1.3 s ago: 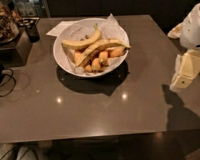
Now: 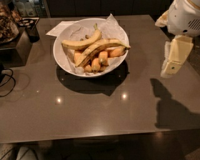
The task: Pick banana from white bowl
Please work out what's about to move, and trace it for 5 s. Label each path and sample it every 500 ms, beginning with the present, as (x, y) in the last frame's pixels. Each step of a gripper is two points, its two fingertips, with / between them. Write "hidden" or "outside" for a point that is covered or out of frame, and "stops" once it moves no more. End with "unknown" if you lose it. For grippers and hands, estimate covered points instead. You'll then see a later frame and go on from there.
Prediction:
robot gripper: (165, 76)/(157, 24) (156, 69)/(148, 19) (141, 58)/(133, 12) (127, 50)/(120, 13) (115, 47)/(109, 19) (110, 50)/(106, 24) (107, 54)/(104, 32) (109, 57)/(106, 36) (110, 58)/(108, 39) (110, 54)/(109, 41) (110, 54)/(109, 42)

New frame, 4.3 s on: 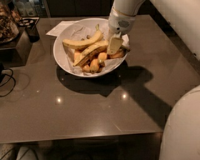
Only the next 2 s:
long brown-spotted banana: (98, 49) (98, 50) (100, 48) (101, 45) (101, 43)
robot gripper: (110, 54)/(109, 41) (110, 54)/(109, 42) (112, 51)/(111, 39) (114, 47)/(113, 35) (113, 47)/(112, 33)

